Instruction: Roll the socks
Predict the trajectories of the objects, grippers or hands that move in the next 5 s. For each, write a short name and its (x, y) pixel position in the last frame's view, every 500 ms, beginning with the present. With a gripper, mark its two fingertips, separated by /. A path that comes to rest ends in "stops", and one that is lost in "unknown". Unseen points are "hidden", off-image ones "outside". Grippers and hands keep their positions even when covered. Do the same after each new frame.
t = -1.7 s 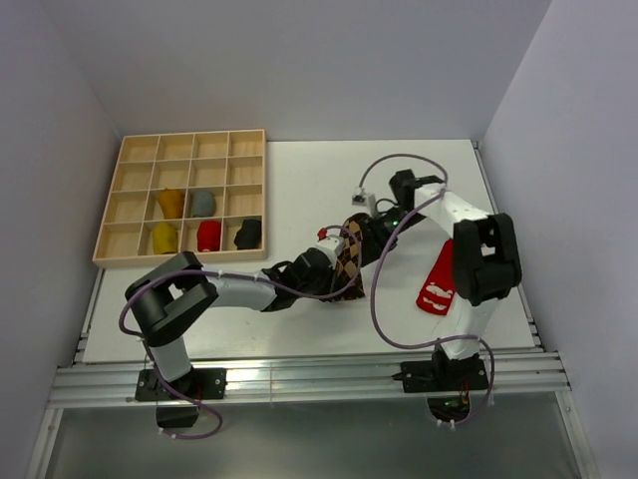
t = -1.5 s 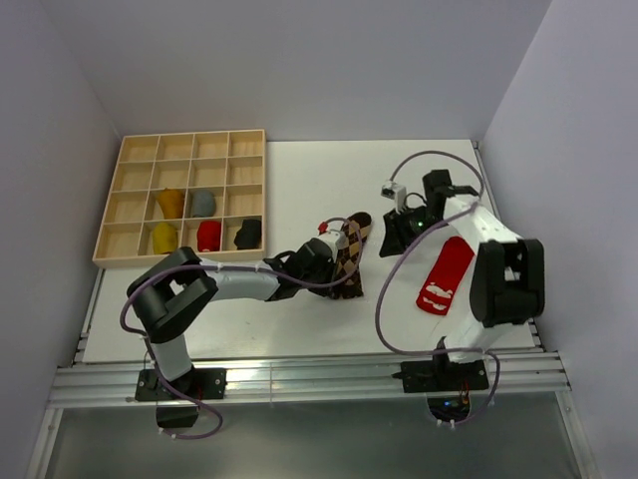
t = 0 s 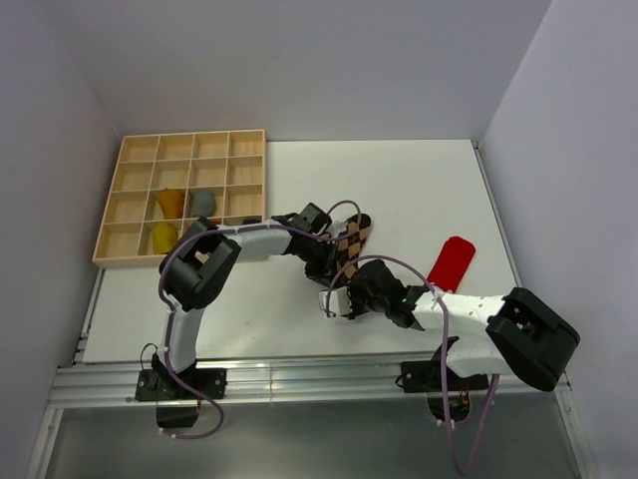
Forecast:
brown argyle sock: (349, 257) (349, 266) (350, 275) (352, 276) (353, 276) (354, 273) (356, 270) (354, 268) stops
robot's left gripper: (339, 290)/(339, 290) (327, 293)/(336, 292) (309, 273)/(318, 273) (332, 287)/(343, 293) (344, 291)/(353, 298) (343, 297)/(348, 301) (348, 294)/(348, 294) (345, 289)/(345, 289) (343, 291)/(343, 291) (343, 295)/(343, 295) (338, 295)/(341, 294)
robot's right gripper: (349, 294)/(348, 287) (346, 296)/(346, 295) (352, 307)/(352, 307) (351, 306)/(351, 306) (352, 306)/(353, 306) (352, 305)/(353, 305) (355, 289)/(357, 286) (386, 263)/(391, 255) (364, 301)/(365, 283) (351, 308)/(350, 291) (346, 297)/(346, 294)

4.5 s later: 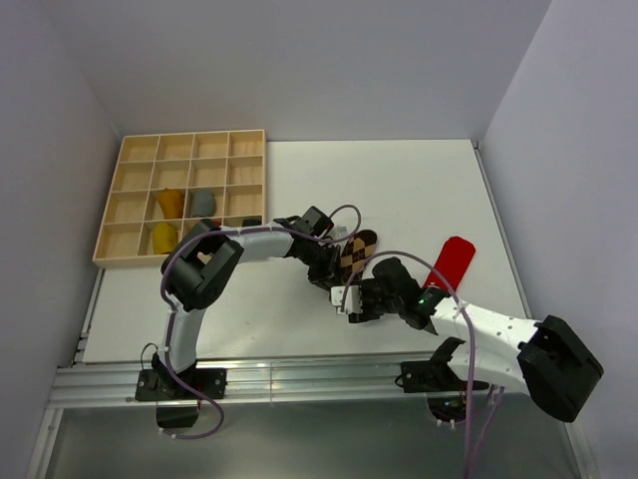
brown argyle sock: (353, 264) (351, 265) (352, 277) (355, 284) (359, 284) (364, 283) stops
robot's left gripper: (343, 295)/(343, 295) (339, 295)/(341, 294) (324, 290)/(333, 289) (319, 279)/(330, 282) (340, 293)/(349, 301) (357, 299)/(358, 301) (363, 297)/(363, 297) (363, 294)/(363, 294) (357, 296)/(357, 296) stops
robot's right gripper: (352, 307)/(351, 291) (346, 297)/(346, 294) (351, 305)/(351, 303) (354, 307)/(354, 306) (358, 306)/(358, 306) (362, 307)/(362, 306) (369, 293)/(372, 288) (392, 276)/(398, 268) (379, 294)/(381, 280) (367, 315)/(365, 299) (360, 305)/(359, 294)

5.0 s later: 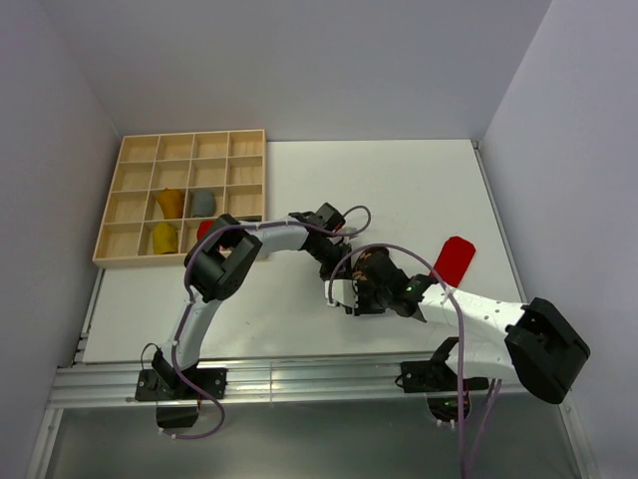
brown argyle sock: (364, 279) (363, 276) (370, 282) (369, 282) (367, 280) (370, 280) (371, 280) (372, 280) (374, 280) (379, 278) (385, 277)
robot's left gripper: (354, 295)/(355, 295) (351, 290)/(356, 288) (367, 261)/(375, 258) (372, 277)/(378, 275) (348, 263)/(355, 261) (336, 261)/(342, 258) (339, 267)/(350, 271) (358, 279)/(367, 287) (365, 286)/(368, 289) (371, 287)/(371, 287) (377, 288)/(377, 288)
robot's right gripper: (360, 303)/(359, 294) (366, 298)/(366, 294) (374, 302)/(374, 298) (374, 302)/(374, 298) (373, 301)/(373, 297) (372, 297)/(372, 295) (372, 296)/(373, 294) (373, 296)/(374, 295) (374, 296)/(375, 294) (381, 275)/(386, 270) (409, 268)/(416, 260)

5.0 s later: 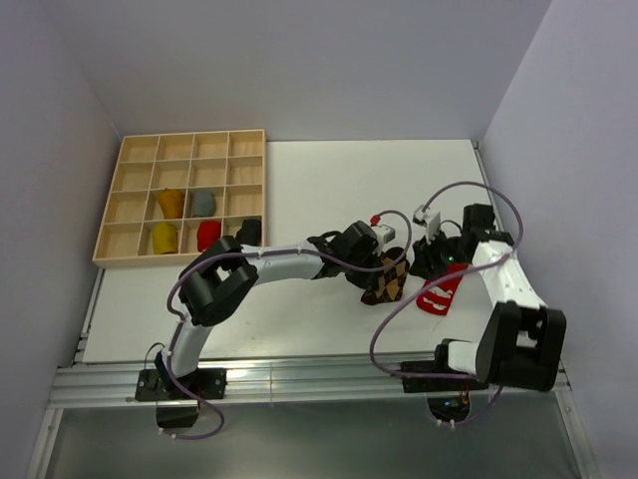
brown argyle sock: (386, 277) (391, 280) (391, 280) (391, 280) (391, 280) (391, 279) (372, 274) (365, 271) (356, 267) (350, 266) (348, 266)
robot's left gripper: (377, 288)/(377, 288) (381, 289)/(381, 289) (381, 290)/(381, 290) (380, 292)/(380, 292) (364, 282)/(372, 283) (363, 254)/(375, 258) (363, 264)/(374, 269) (362, 269)/(362, 269) (341, 259)/(341, 259) (332, 255)/(332, 255) (328, 256)/(331, 256)
robot's right gripper: (409, 271)/(416, 263) (404, 290)/(409, 275) (394, 306)/(395, 288) (391, 308)/(390, 290) (388, 298)/(387, 291) (387, 296)/(386, 289) (370, 296)/(369, 289) (363, 294)/(362, 287) (363, 283)/(362, 276) (359, 277)/(358, 271) (356, 281)/(354, 276)

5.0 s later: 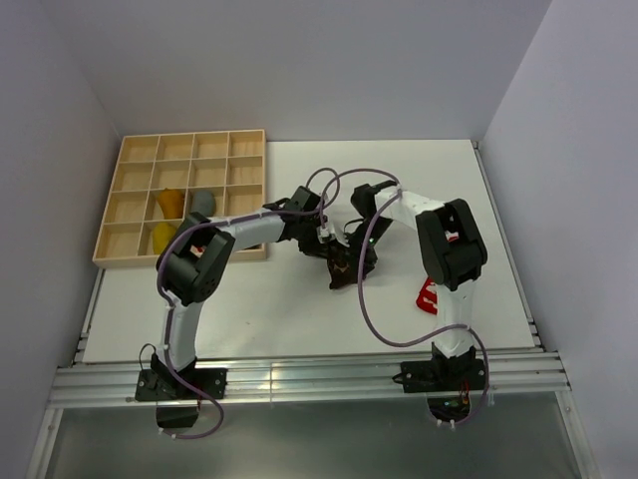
brown argyle sock: (348, 266) (355, 275) (357, 277) (357, 277) (361, 274) (366, 268) (366, 266) (362, 266) (361, 266) (358, 267) (356, 270)
robot's left gripper: (326, 256)/(331, 256) (299, 259)/(311, 256) (322, 259)/(335, 263) (347, 276)/(357, 285) (358, 279)/(358, 279) (364, 270)/(364, 270) (363, 268)/(363, 268) (359, 269)/(359, 269) (360, 271)/(360, 271) (358, 271)/(359, 271) (343, 271)/(352, 271)
robot's right gripper: (355, 281)/(354, 277) (359, 292)/(359, 289) (362, 293)/(362, 291) (363, 293)/(363, 291) (365, 286)/(367, 282) (378, 261)/(384, 252) (400, 255)/(407, 244) (386, 289)/(388, 267) (375, 286)/(374, 263) (371, 275)/(371, 265) (371, 277)/(370, 270)

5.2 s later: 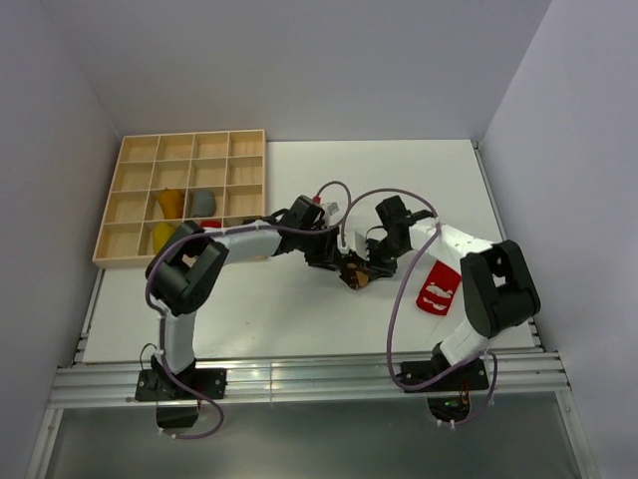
robot's left gripper: (336, 268)/(346, 267) (319, 247)/(333, 250) (349, 261)/(362, 272) (355, 269)/(363, 277) (358, 271)/(360, 273) (360, 268)/(362, 270) (364, 266)/(366, 267) (365, 266)/(367, 267) (368, 269)/(369, 270) (361, 269)/(367, 272) (327, 266)/(339, 268)
robot's right gripper: (372, 278)/(371, 271) (370, 277)/(370, 271) (369, 281)/(369, 276) (369, 283)/(370, 278) (370, 272)/(374, 263) (396, 272)/(401, 257) (390, 281)/(393, 259) (380, 283)/(381, 259) (377, 284)/(377, 263) (376, 279)/(375, 271) (360, 281)/(358, 273)

